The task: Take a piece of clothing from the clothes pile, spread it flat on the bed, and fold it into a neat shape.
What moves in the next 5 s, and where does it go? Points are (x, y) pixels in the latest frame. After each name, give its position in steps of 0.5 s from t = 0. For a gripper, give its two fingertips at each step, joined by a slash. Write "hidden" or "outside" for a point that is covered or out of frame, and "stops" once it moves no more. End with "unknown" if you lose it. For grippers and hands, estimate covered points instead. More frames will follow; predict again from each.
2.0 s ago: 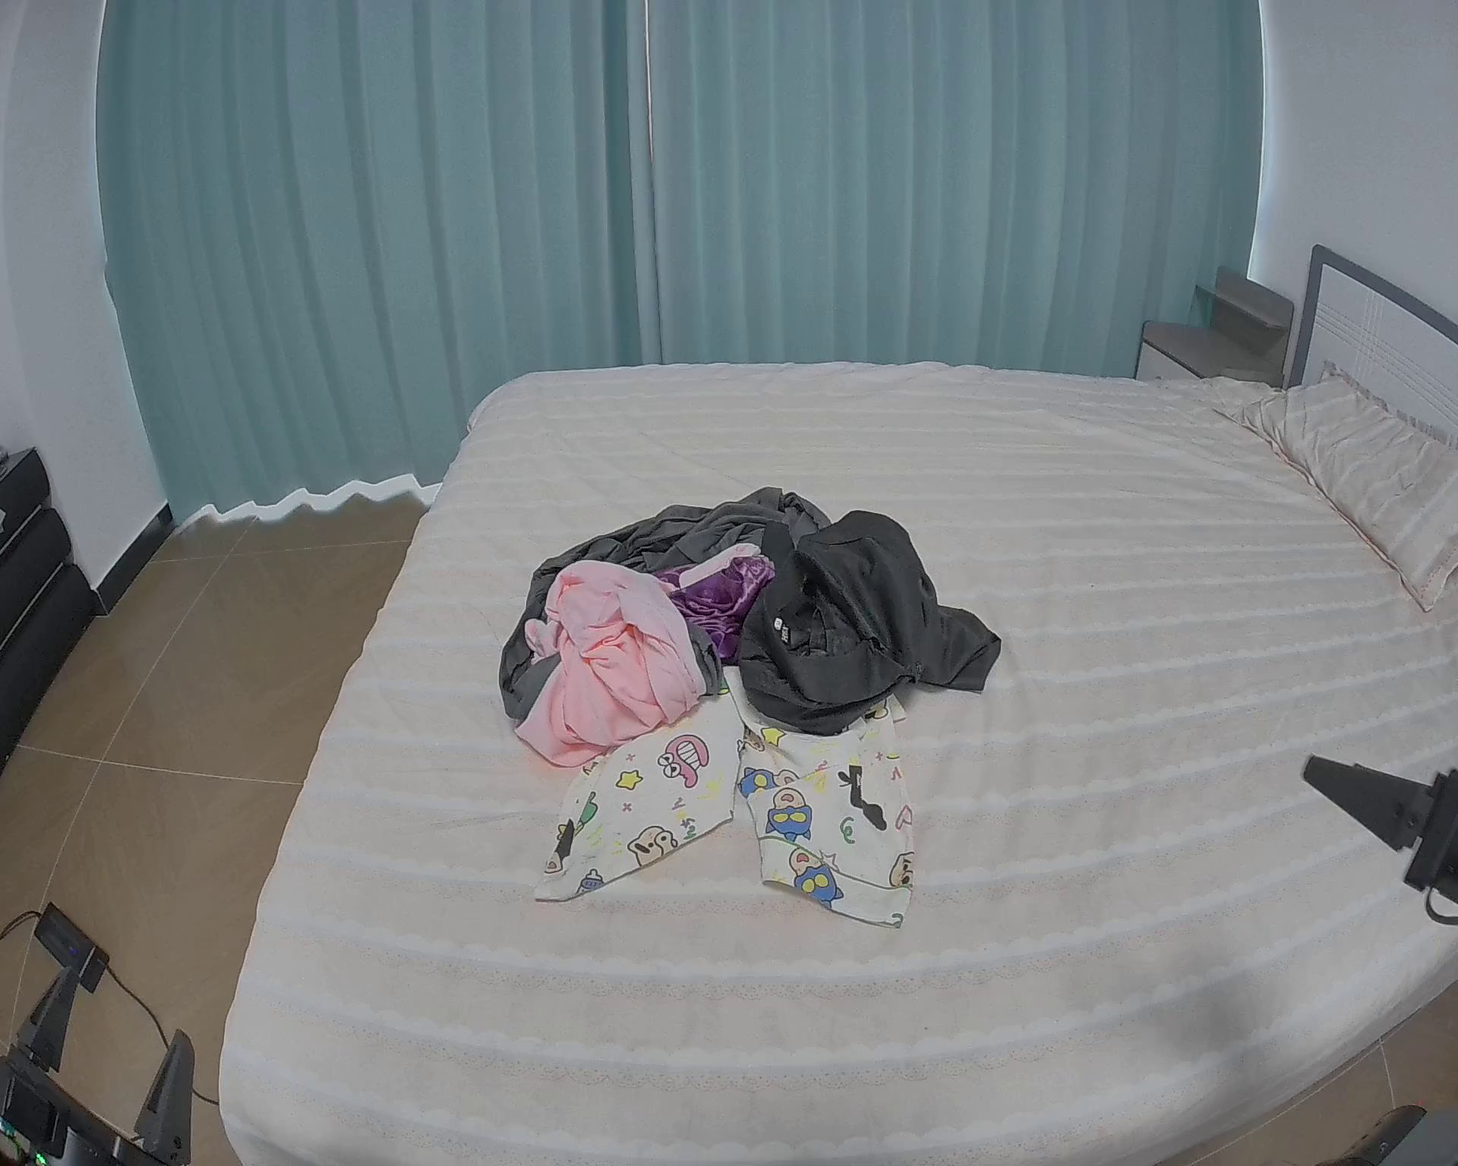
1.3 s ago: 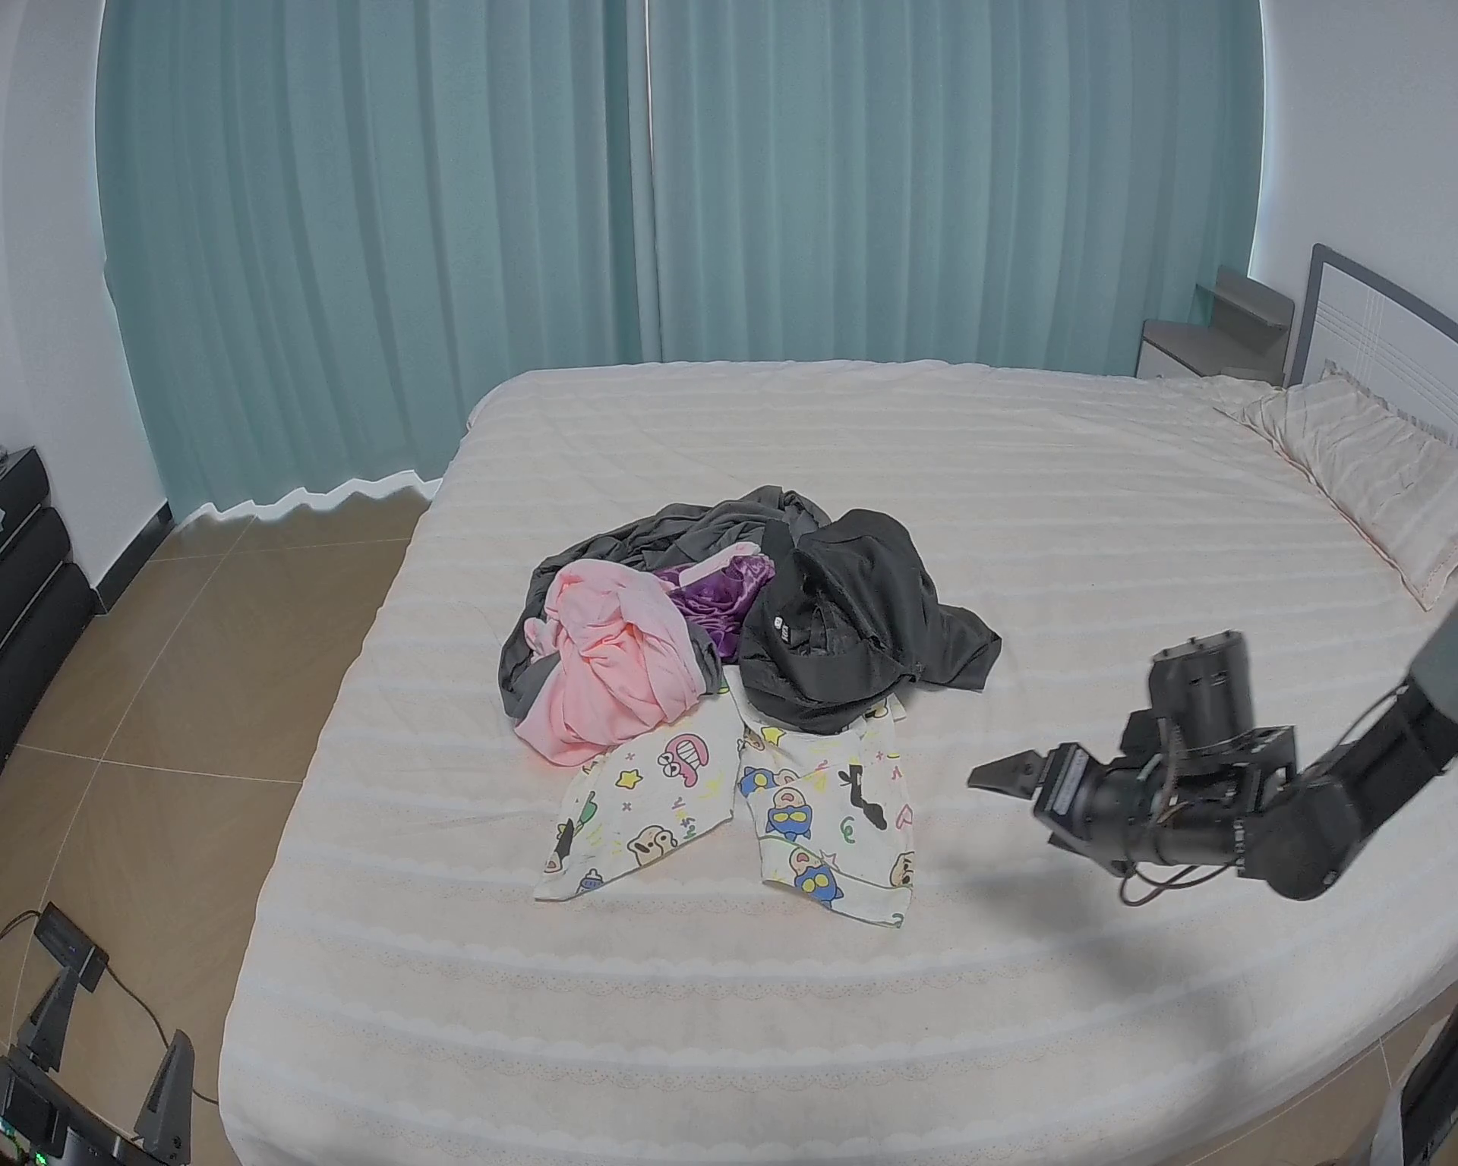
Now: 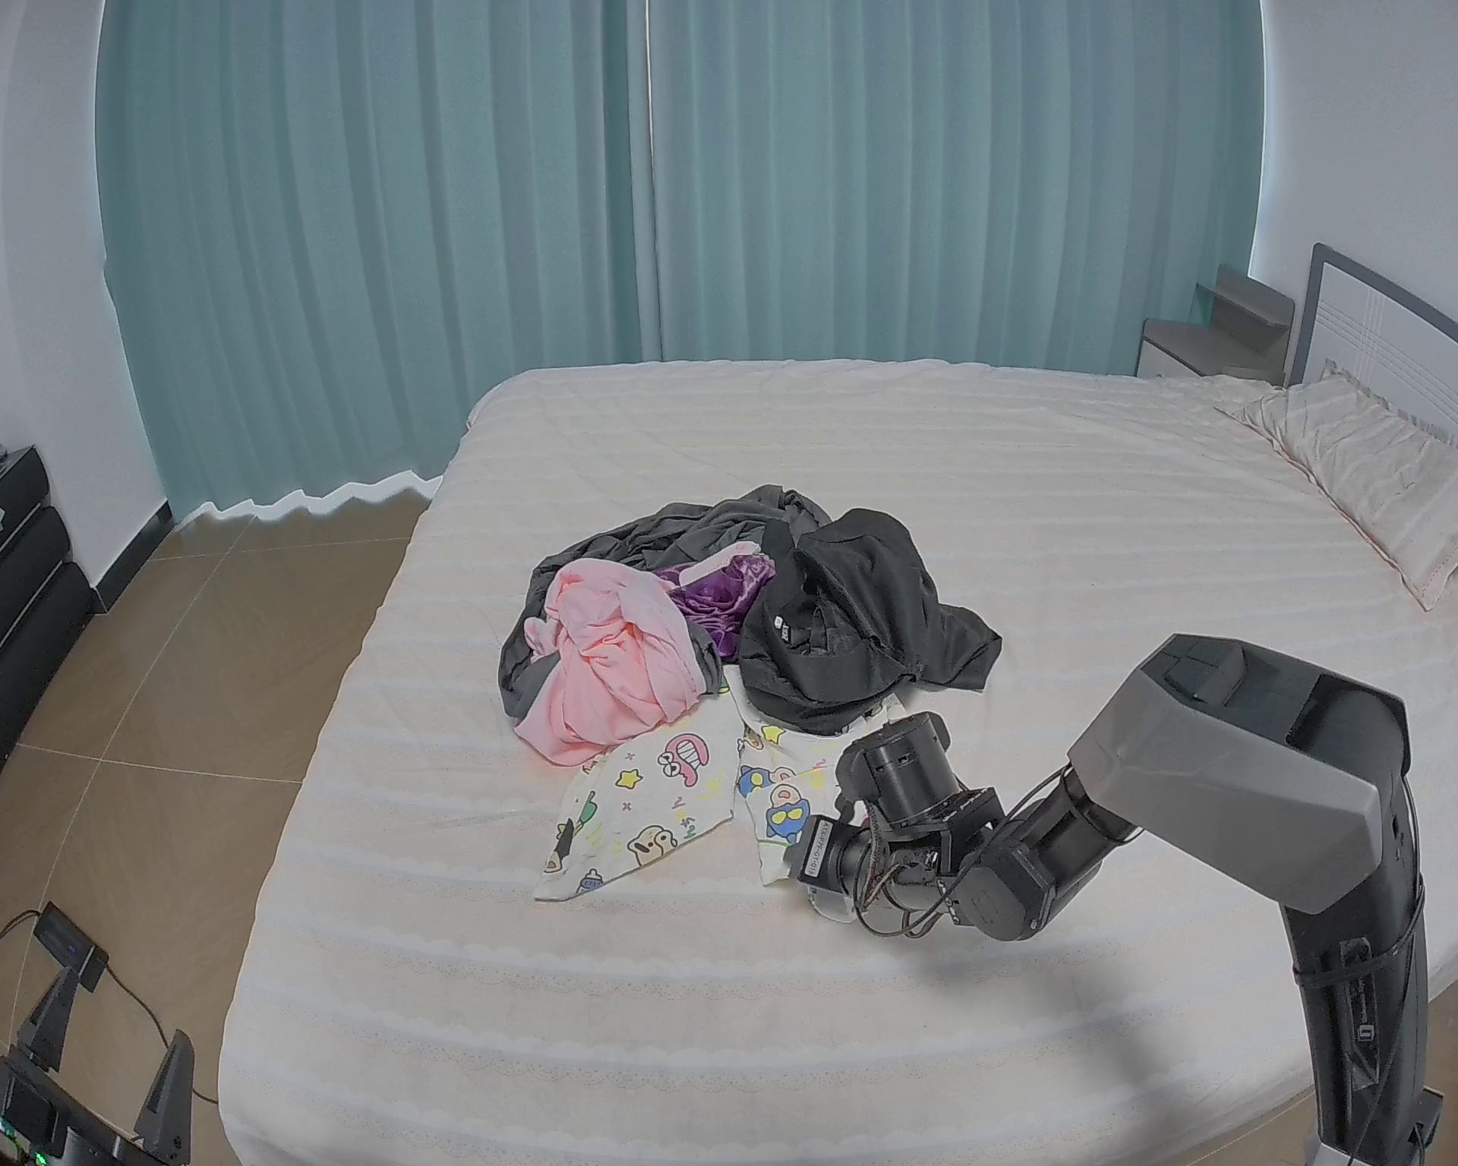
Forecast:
white cartoon-print shirt: (740, 779) (745, 783) (759, 790) (835, 807) (872, 807) (881, 806) (889, 795) (891, 794) (891, 796) (862, 738) (828, 725)
robot's left gripper: (75, 972)/(180, 1033) (75, 972)/(180, 1033) (74, 972)/(180, 1033) (7, 874)/(98, 974) (229, 853)/(321, 975) (462, 822)/(568, 887) (610, 849)/(716, 884) (624, 829)/(729, 854) (646, 815)/(650, 815) (538, 653)/(543, 652) (432, 494)/(437, 491)
robot's right gripper: (792, 852)/(835, 866) (856, 870)/(861, 872) (922, 870)/(927, 872) (1064, 779)/(1065, 780) (1109, 702)/(1108, 704) (1099, 694)/(1098, 696) (1082, 658)/(1082, 661) (1085, 602)/(1085, 606) (1104, 609)/(1104, 613) (1101, 567)/(1103, 571) (1191, 460)/(1190, 466)

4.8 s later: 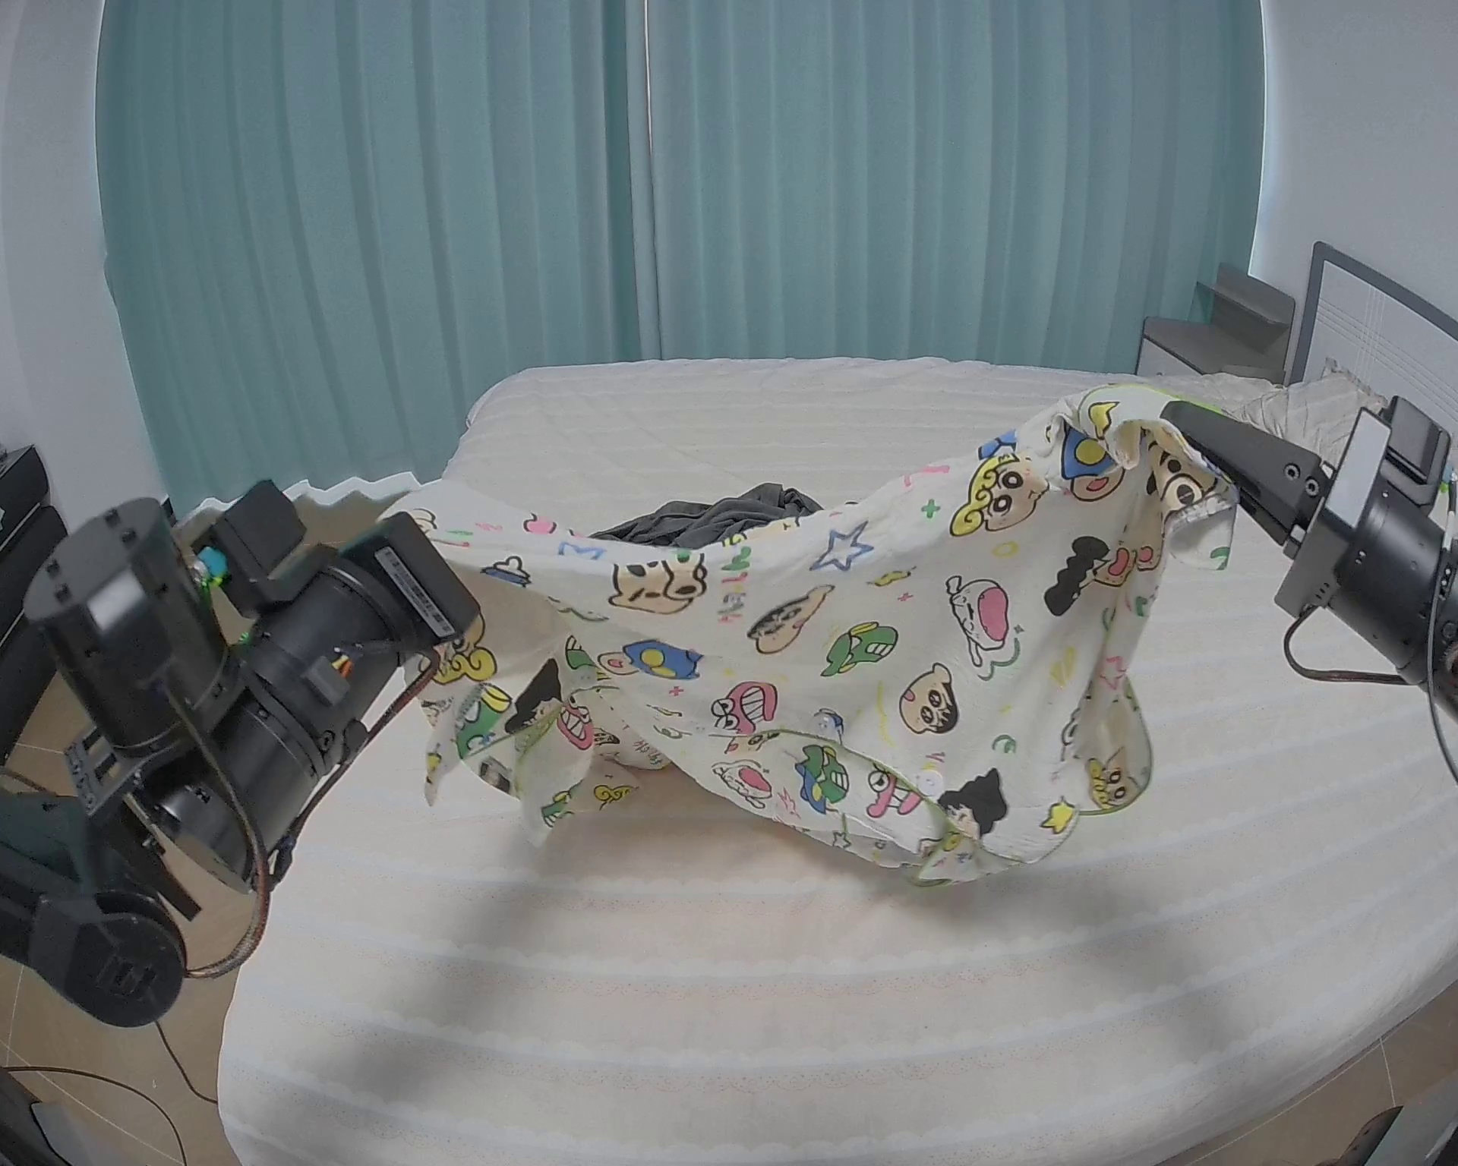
white cartoon-print shirt: (820, 649) (841, 838) (834, 854) (829, 846) (825, 838) (836, 818) (833, 812) (835, 808) (840, 808) (835, 815) (828, 825)
robot's left gripper: (453, 497)/(458, 494) (446, 611)/(451, 607) (483, 677)/(488, 674) (494, 675)/(498, 673) (540, 705)/(545, 702) (546, 703)/(552, 701) (560, 688)/(565, 685) (578, 670)/(583, 667) stops
robot's right gripper: (1169, 414)/(1169, 420) (1133, 659)/(1133, 663) (1121, 696)/(1122, 700) (1135, 649)/(1135, 653) (1087, 681)/(1088, 685) (1125, 635)/(1125, 640) (1141, 617)/(1142, 622) (1170, 582)/(1170, 587) (1183, 570)/(1182, 575) (1175, 581)/(1175, 587) (1167, 593)/(1168, 598)

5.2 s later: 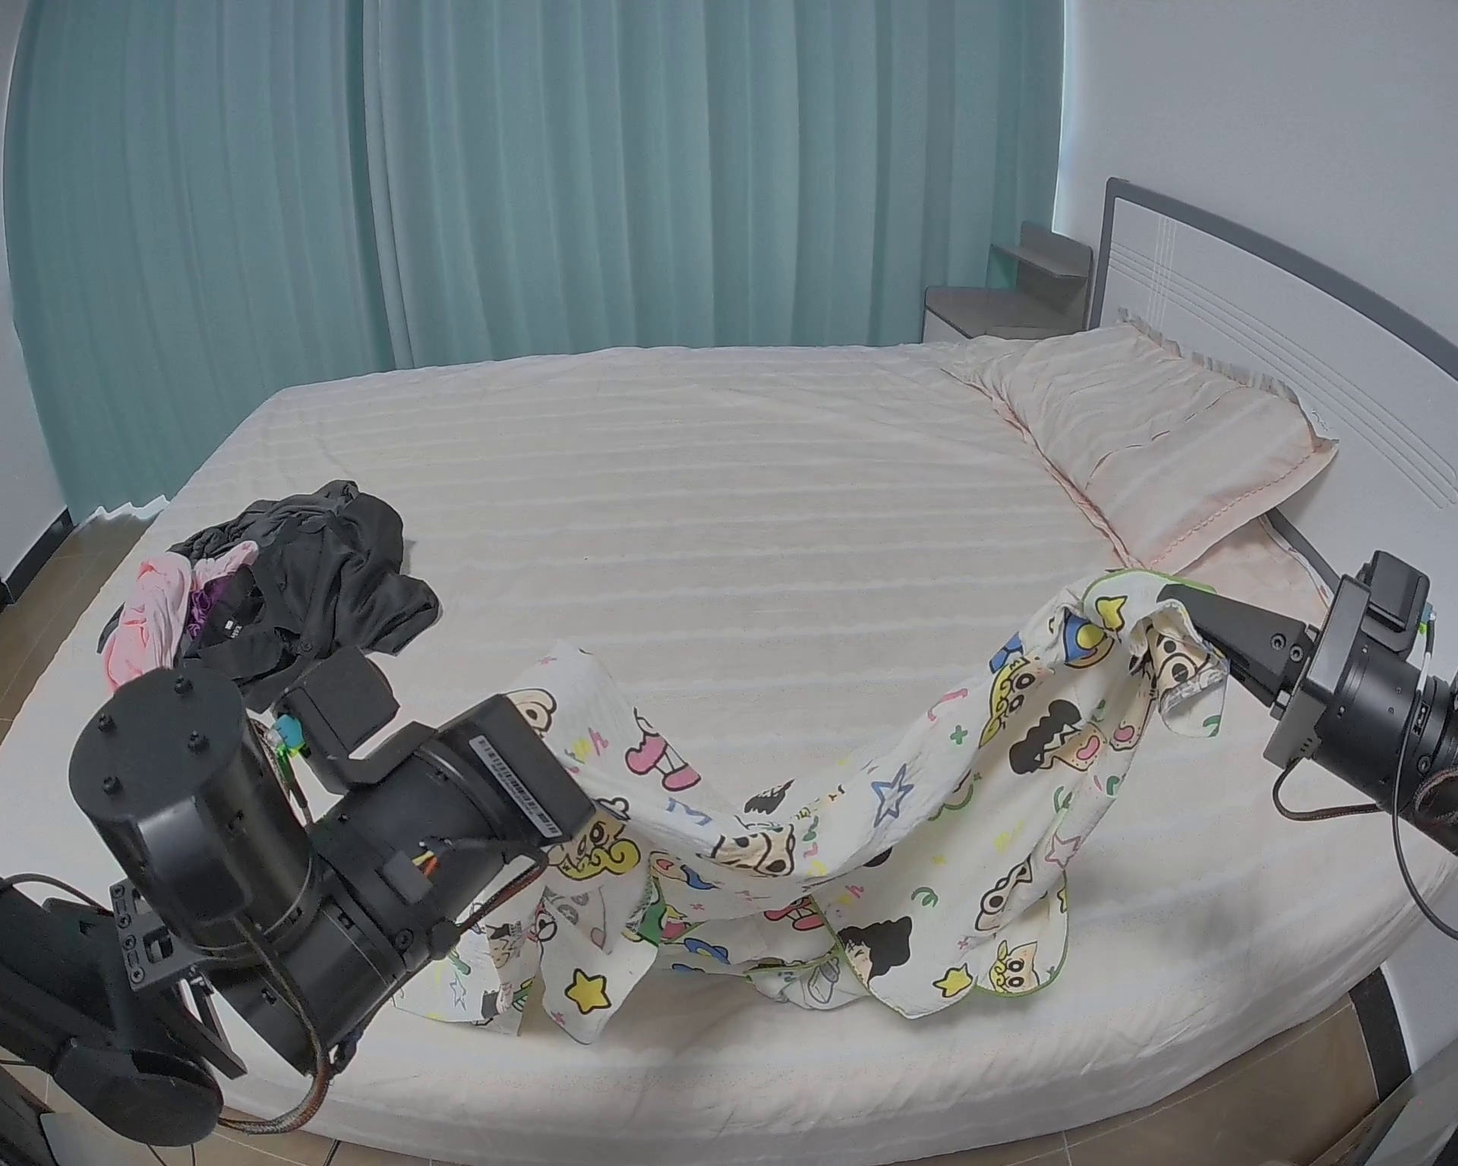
white cartoon-print shirt: (825, 829) (837, 831) (849, 833) (849, 822) (841, 802) (833, 783) (826, 824) (806, 861) (798, 891) (784, 916) (775, 926)
robot's left gripper: (585, 670)/(590, 667) (545, 655)/(550, 652) (416, 623)/(421, 620) (366, 660)/(370, 658) (414, 661)/(419, 658) (482, 570)/(488, 566) (551, 623)/(556, 621) (570, 664)/(574, 662) (580, 686)/(584, 683) (581, 696)/(593, 690) (498, 716)/(580, 668)
robot's right gripper: (1166, 595)/(1166, 601) (1180, 593)/(1179, 598) (1359, 565)/(1353, 570) (1390, 469)/(1385, 474) (1245, 427)/(1243, 433) (1173, 392)/(1173, 398) (1094, 435)/(1095, 440) (1042, 517)/(1043, 521) (1030, 546)/(1031, 550) (1006, 610)/(1012, 619) (1001, 571)/(1033, 646)

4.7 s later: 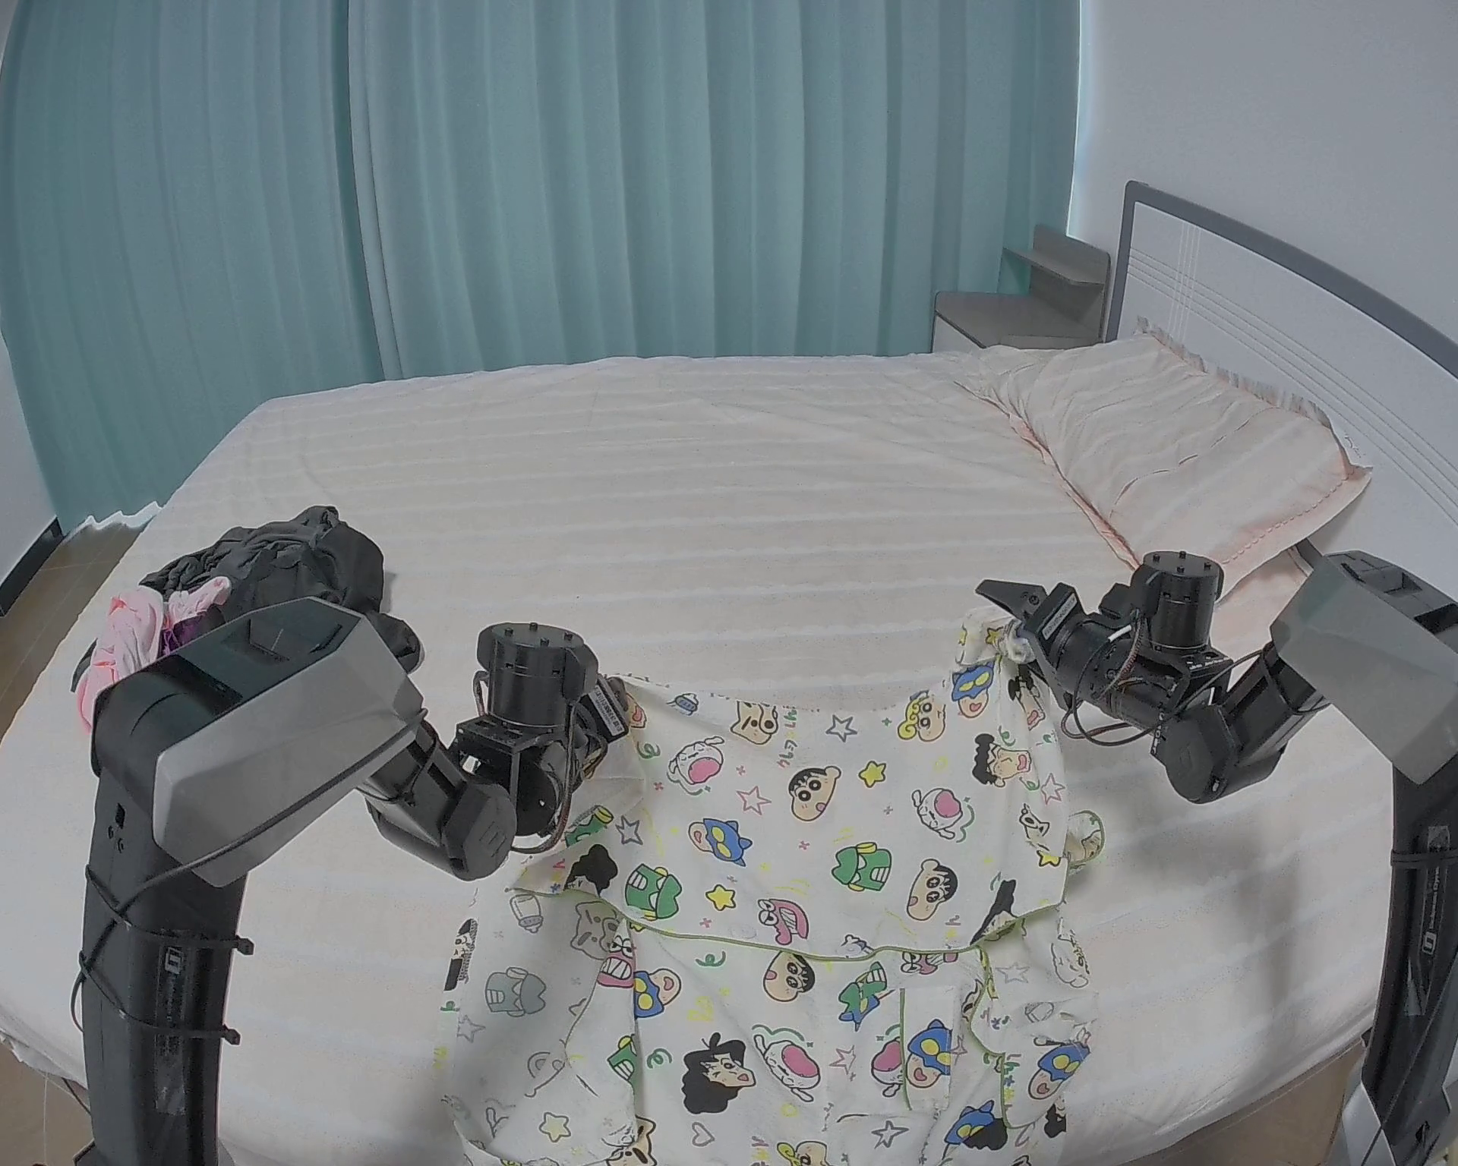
robot's left gripper: (540, 720)/(611, 682) (474, 703)/(554, 654) (420, 686)/(497, 623) (406, 806)/(483, 725) (416, 821)/(495, 736) (414, 817)/(492, 731) (414, 822)/(493, 737) (416, 825)/(495, 740) (428, 832)/(509, 749) (462, 867)/(543, 781) (464, 876)/(545, 791)
robot's right gripper: (984, 589)/(1014, 648) (1013, 574)/(1045, 649) (1091, 676)/(1132, 744) (1048, 763)/(1104, 821) (956, 826)/(1042, 868) (991, 841)/(995, 843) (916, 782)/(920, 784) (862, 792)/(951, 829) (963, 810)/(1048, 851) (1054, 894)/(1127, 924) (1051, 929)/(1093, 946)

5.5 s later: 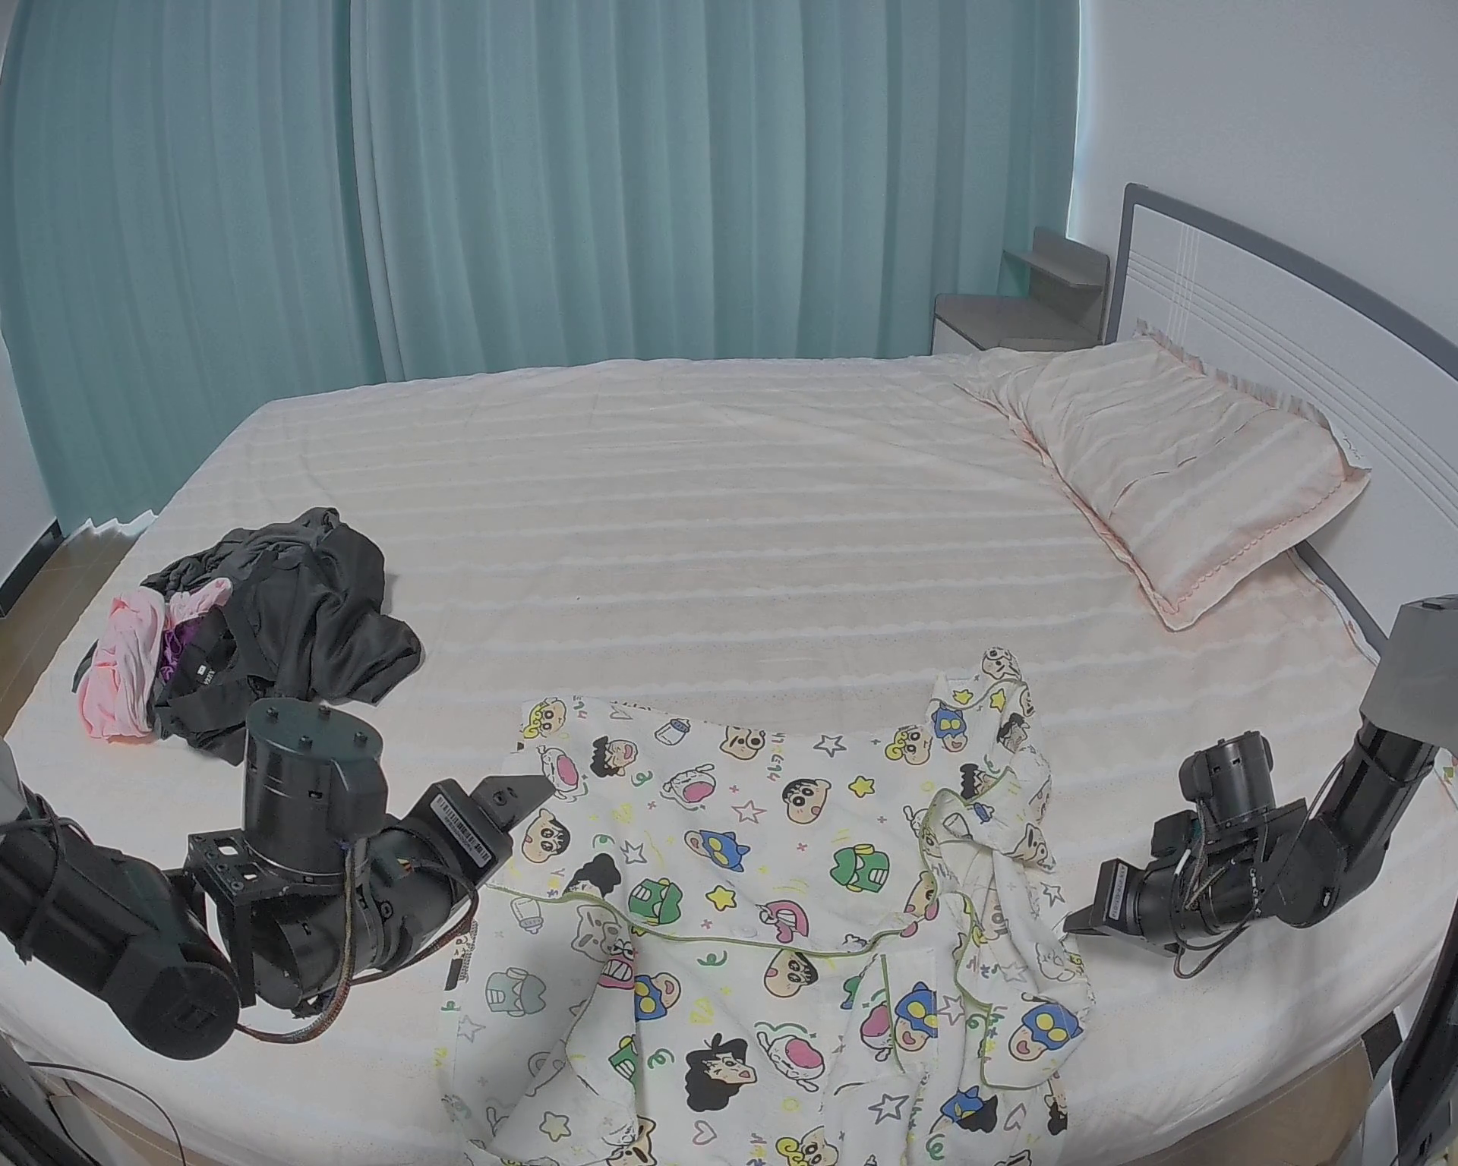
white cartoon-print shirt: (772, 929) (778, 929) (786, 929) (794, 929) (797, 929) (797, 929) (797, 929) (812, 925) (861, 916) stops
robot's left gripper: (464, 874)/(545, 789) (463, 872)/(544, 786) (462, 872)/(543, 786) (461, 871)/(541, 785) (460, 872)/(541, 785) (460, 872)/(541, 786) (461, 875)/(543, 789) (463, 875)/(544, 790) (468, 884)/(550, 800) (587, 986)/(689, 924) (665, 1077)/(773, 1020)
robot's right gripper: (1067, 925)/(1070, 926) (1103, 865)/(1106, 867) (1168, 833)/(1171, 834) (1184, 827)/(1215, 840) (1144, 828)/(1208, 852) (1099, 848)/(1167, 862) (1100, 869)/(1159, 879) (1160, 853)/(1163, 854) (1212, 798)/(1216, 800) (1183, 777)/(1241, 808) (1173, 771)/(1231, 805)

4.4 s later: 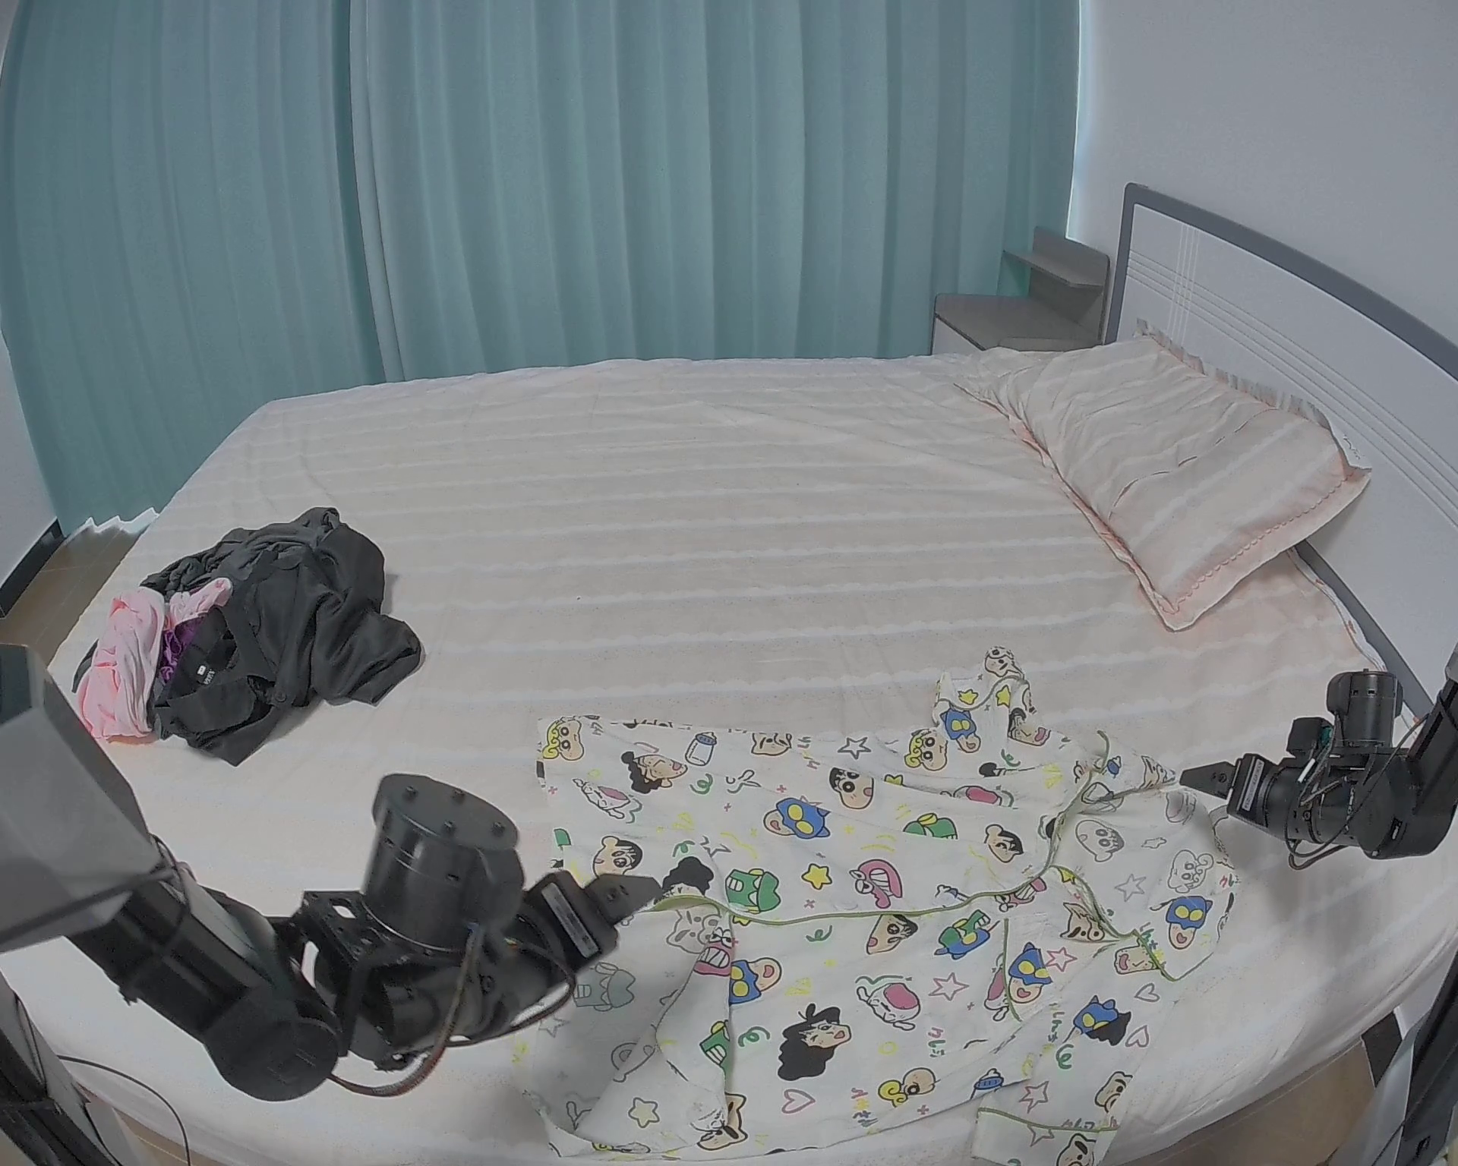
white cartoon-print shirt: (861, 918) (861, 918) (861, 918) (861, 918) (859, 918) (857, 918) (855, 919) (852, 920) (852, 920) (802, 922) (777, 939)
robot's left gripper: (552, 955)/(648, 885) (656, 1068)/(761, 1009) (679, 1081)/(775, 1037) (653, 1030)/(658, 1028) (590, 964)/(595, 963) (562, 935)/(566, 934) (486, 931)/(579, 889) (499, 858)/(584, 801) (517, 853)/(586, 769) (532, 869)/(606, 786) (520, 882)/(586, 789)
robot's right gripper: (1185, 780)/(1244, 809) (1173, 772)/(1232, 807) (1173, 770)/(1231, 805) (1169, 775)/(1227, 809) (1167, 776)/(1227, 809) (1167, 777)/(1227, 810) (1169, 775)/(1228, 809) (1173, 763)/(1232, 799) (1182, 732)/(1237, 772) (1182, 731)/(1237, 772) (1170, 722)/(1224, 768)

